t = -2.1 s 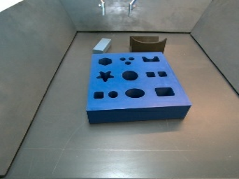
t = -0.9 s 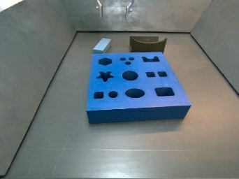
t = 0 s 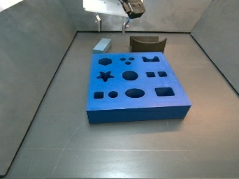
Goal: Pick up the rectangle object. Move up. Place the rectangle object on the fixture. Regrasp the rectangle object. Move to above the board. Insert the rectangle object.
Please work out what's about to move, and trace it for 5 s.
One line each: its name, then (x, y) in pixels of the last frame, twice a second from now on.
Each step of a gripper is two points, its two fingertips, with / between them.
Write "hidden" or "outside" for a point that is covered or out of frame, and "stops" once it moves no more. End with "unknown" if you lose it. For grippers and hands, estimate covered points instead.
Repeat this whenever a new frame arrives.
light blue rectangular block: (102, 46) (102, 46) (102, 46) (102, 46) (102, 46) (102, 46) (103, 46) (104, 46) (105, 46) (106, 46) (105, 36)
gripper: (123, 34)/(102, 31) (122, 38)/(101, 34) (120, 40)/(100, 37) (119, 45)/(99, 41) (116, 48)/(97, 45) (115, 51)/(95, 47) (115, 52)/(95, 48) (109, 51)/(101, 49) (111, 51)/(102, 49) (112, 50)/(103, 49) (111, 42)/(102, 41)

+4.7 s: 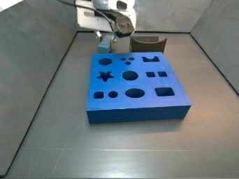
light blue rectangular block: (106, 44) (105, 31) (104, 19) (104, 8) (113, 6) (127, 9) (142, 13) (150, 4) stops
gripper: (112, 47)/(103, 46) (112, 37)/(102, 36) (111, 23)/(101, 22) (111, 4)/(100, 4) (122, 12)/(110, 12) (136, 17)/(123, 17) (148, 20)/(135, 20) (156, 8)/(144, 9) (158, 5)/(147, 6) stops

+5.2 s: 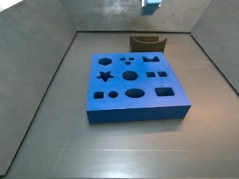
light blue rectangular block: (151, 4) (149, 25) (149, 39) (148, 40) stops
gripper: (158, 7)/(146, 7) (155, 27)/(145, 27) (154, 42)/(144, 42) (160, 43)/(138, 43) (164, 28)/(140, 27) (168, 12)/(142, 11) (173, 1)/outside (172, 2)/outside (171, 3)/outside (170, 3)/outside (169, 2)/outside

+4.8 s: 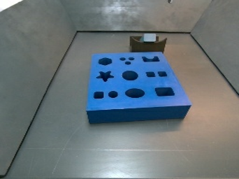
gripper: (169, 3)/outside (169, 1)/outside outside outside outside outside (163, 7)/(138, 5) (159, 24)/(136, 24) (157, 38)/(136, 39) (158, 40)/(137, 40) (151, 39)/(141, 39)

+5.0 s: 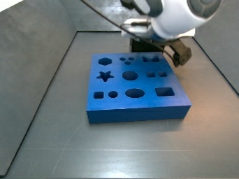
light blue rectangular block: hidden hidden (139, 0) hidden hidden hidden hidden hidden (122, 17) (122, 29) (122, 30)
gripper: (151, 39)/(141, 39) (149, 19)/(139, 19) outside outside outside outside outside outside (132, 24)/(113, 23) (132, 30)/(113, 28) (133, 31)/(114, 29)

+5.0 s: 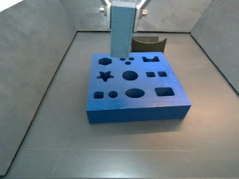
light blue rectangular block: (122, 30) (128, 32) (135, 33) (140, 37) (141, 46) (143, 51) (149, 56) (155, 62) (161, 68) (165, 73) (166, 77)
gripper: (133, 31)/(114, 29) (136, 34)/(118, 33) (146, 33)/(127, 32) (150, 37)/(132, 38) (150, 46)/(132, 47) (153, 50)/(135, 52) (158, 56)/(141, 57) (167, 59)/(150, 61) (171, 66)/(154, 68) (174, 68)/(157, 70) (177, 71)/(160, 73)

